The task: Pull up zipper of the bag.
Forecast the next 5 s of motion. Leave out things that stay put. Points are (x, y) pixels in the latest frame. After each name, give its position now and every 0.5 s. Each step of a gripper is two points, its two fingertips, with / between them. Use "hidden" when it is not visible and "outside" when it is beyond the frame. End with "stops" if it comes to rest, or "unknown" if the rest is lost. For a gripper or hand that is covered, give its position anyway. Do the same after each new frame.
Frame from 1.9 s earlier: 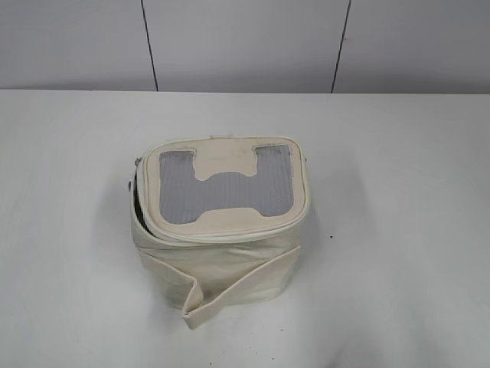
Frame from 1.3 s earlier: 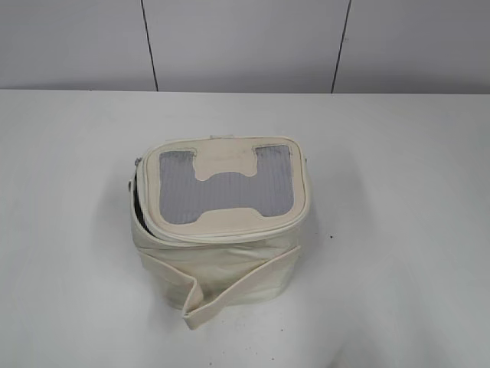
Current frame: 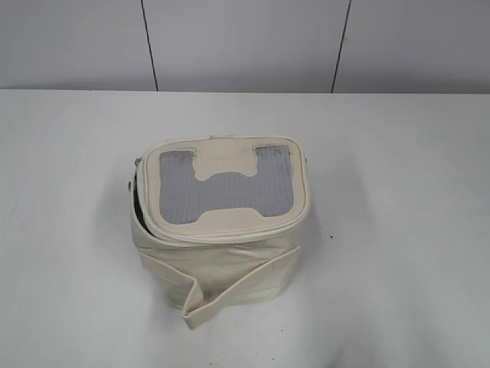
robot's left gripper: outside outside outside outside (1, 65)/(26, 68) (86, 89)/(106, 95) (45, 106)/(69, 110) (31, 94)/(57, 97) (31, 131)/(57, 131) (52, 168)/(77, 167) (68, 170)/(90, 172)
robot's right gripper: outside outside outside outside (468, 64)/outside (431, 76)/(477, 58) (430, 77)/(476, 59) (429, 77)/(475, 60) (429, 79)/(475, 62) (363, 100)/(395, 74) (252, 87)/(270, 67)

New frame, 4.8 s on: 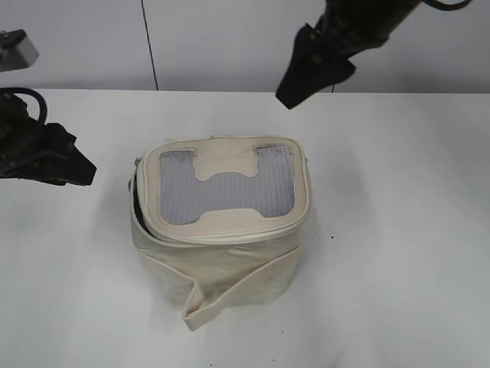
metal ring zipper pull: (132, 177) (132, 177) (132, 177) (132, 177) (132, 177) (130, 174) (129, 169) stops
robot's left gripper: (66, 171)/(89, 172) (89, 174)/(111, 177) (88, 180)/(110, 183) (86, 179)/(108, 184) (88, 177)/(110, 181) (88, 177)/(110, 181) (88, 164)/(111, 169) (90, 153)/(113, 165) (105, 155)/(124, 168) (119, 166)/(123, 168) (114, 182)/(114, 182)
robot's right gripper: (281, 99)/(302, 77) (191, 82)/(207, 59) (175, 118)/(189, 97) (182, 135)/(197, 121) (177, 137)/(191, 118) (178, 156)/(189, 140) (181, 151)/(182, 150) (183, 148)/(184, 146) stops

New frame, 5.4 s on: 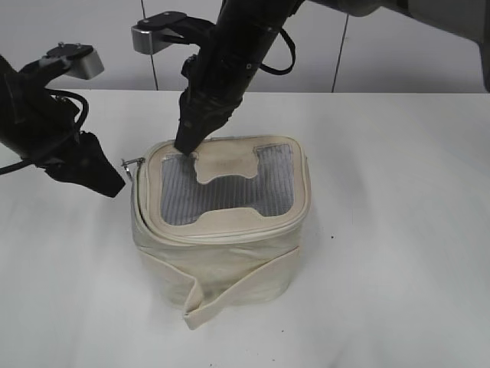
cream fabric bag with mesh lid: (220, 221) (220, 221) (220, 221) (220, 221) (220, 222) (219, 223) (218, 220) (220, 210) (224, 205) stops
metal ring zipper pull: (130, 167) (135, 166) (133, 163) (123, 179) (118, 188) (112, 203) (118, 230) (152, 253) (196, 246) (232, 239) (243, 236)
robot's left gripper: (105, 179)/(117, 188) (116, 158)/(133, 166) (124, 172)/(124, 172) (104, 195)/(104, 195) (106, 206)/(106, 206) (87, 219)/(87, 219) (101, 242)/(101, 242) (117, 286)/(117, 286) (191, 273)/(191, 273) (248, 264)/(248, 264) (264, 249)/(264, 249)
robot's right gripper: (184, 148)/(185, 147) (184, 148)/(185, 147) (184, 148)/(185, 147) (186, 148)/(187, 147) (186, 149)/(187, 147) (180, 150)/(182, 149) (177, 150)/(178, 149) (177, 129)/(178, 128) (181, 127)/(182, 126) (185, 125)/(186, 124) (187, 124)/(188, 123)

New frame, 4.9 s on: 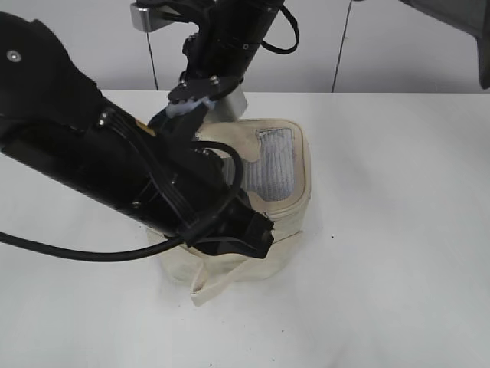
metal ring zipper pull: (246, 232) (236, 245) (234, 246) (235, 246) (235, 246) (236, 246) (236, 246) (237, 245) stops
robot's left gripper: (267, 244)/(267, 244) (233, 245)/(258, 262) (155, 142)/(182, 151) (143, 94)/(171, 100) (194, 69)/(215, 78) (235, 88)/(252, 94) (258, 125)/(274, 133) (255, 120)/(271, 130) (253, 114)/(269, 127) (259, 133)/(264, 137) (260, 136)/(262, 137)
robot's right gripper: (187, 124)/(188, 123) (180, 119)/(189, 112) (195, 103)/(217, 87) (275, 42)/(300, 34) (331, 61)/(351, 57) (358, 99)/(378, 94) (365, 111)/(385, 107) (362, 111)/(383, 107) (362, 110)/(383, 106) (362, 110)/(383, 106) (369, 111)/(390, 107)

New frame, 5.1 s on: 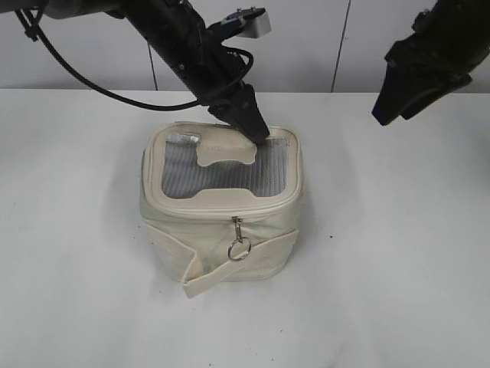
metal ring zipper pull: hidden hidden hidden hidden hidden hidden hidden hidden (310, 186) (312, 203) (273, 238)
robot's right gripper: (382, 120)/(402, 116) (346, 186)/(358, 180) (315, 181)/(330, 171) (305, 183)/(319, 171) (293, 184)/(308, 170) (294, 165)/(300, 160) (299, 175)/(299, 175) (308, 190)/(308, 190) (318, 193)/(318, 193) (322, 221)/(322, 221) (283, 261)/(283, 261)

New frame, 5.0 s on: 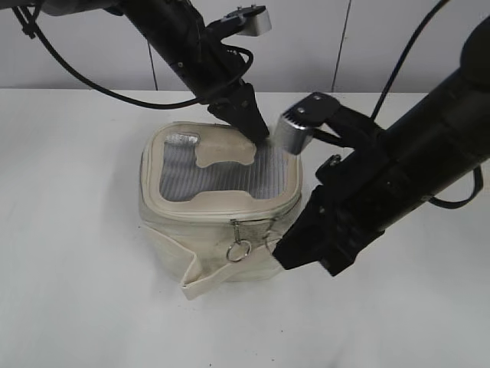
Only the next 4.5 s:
metal ring zipper pull: (238, 245) hidden hidden hidden hidden (208, 245) stops
metal ring zipper pull: (273, 238) hidden hidden hidden hidden (224, 247) stops
robot's left gripper: (260, 135)/(261, 136) (258, 139)/(259, 140) (258, 138)/(259, 139) (250, 113)/(257, 118) (181, 54)/(198, 63) outside outside outside stops
robot's right gripper: (283, 261)/(283, 261) (193, 268)/(193, 268) (184, 267)/(186, 264) (190, 270)/(232, 231) (317, 177)/(363, 160) (458, 147)/outside outside outside outside outside

